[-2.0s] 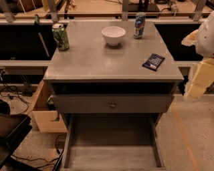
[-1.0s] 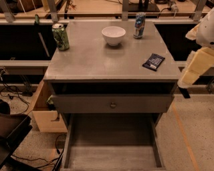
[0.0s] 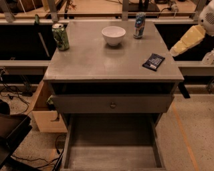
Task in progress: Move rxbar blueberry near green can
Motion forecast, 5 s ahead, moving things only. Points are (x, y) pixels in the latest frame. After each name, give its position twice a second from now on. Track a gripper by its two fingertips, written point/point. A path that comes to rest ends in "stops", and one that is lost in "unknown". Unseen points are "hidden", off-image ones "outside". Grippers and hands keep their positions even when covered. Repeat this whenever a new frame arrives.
robot gripper with yellow fingers: (172, 53)/(205, 30) (169, 50)/(207, 35) (163, 46)/(208, 42) (156, 42)/(204, 44) (150, 39)/(200, 45) (149, 38)/(195, 48) (146, 43)/(188, 57) (143, 47)/(182, 61) (140, 52)/(177, 64) (138, 56)/(173, 67) (140, 57)/(171, 67)

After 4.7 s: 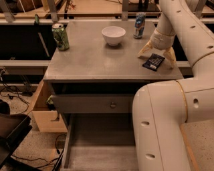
robot gripper with yellow fingers: (138, 56)/(173, 68) (141, 58)/(170, 67) (142, 58)/(169, 67) (142, 58)/(169, 67) (142, 58)/(169, 67) (142, 58)/(169, 67) (142, 58)/(169, 67) (143, 59)/(168, 67) stops

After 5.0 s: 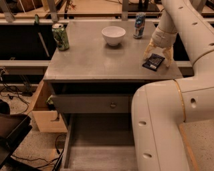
robot gripper with yellow fingers: (144, 59)/(168, 66) (147, 60)/(164, 65) (147, 60)/(162, 64) (146, 59)/(161, 64) (146, 59)/(160, 64) (146, 59)/(160, 64) (146, 58)/(160, 63) (146, 58)/(160, 63) (145, 56)/(159, 62) (142, 53)/(161, 62) (146, 55)/(159, 61)

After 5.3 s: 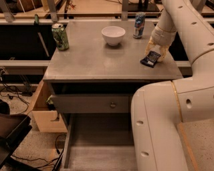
dark blue rxbar blueberry bar: (151, 59) (149, 57) (143, 51) (138, 46) (132, 41) (123, 37) (108, 37) (100, 33) (95, 35) (90, 39) (86, 43)
robot gripper with yellow fingers: (145, 55)/(159, 61) (144, 53)/(157, 59) (138, 47)/(151, 52) (132, 42)/(145, 47) (126, 37)/(140, 41) (118, 33)/(130, 38) (103, 33)/(114, 37) (95, 31)/(107, 34) (90, 33)/(102, 35) (85, 37)/(98, 39) (81, 41)/(93, 42)

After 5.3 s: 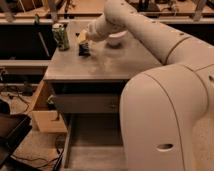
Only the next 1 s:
dark blue rxbar blueberry bar: (83, 45) (82, 48) (82, 52)
robot gripper with yellow fingers: (78, 43)/(91, 45) (76, 44)/(90, 46) (73, 44)/(89, 47)

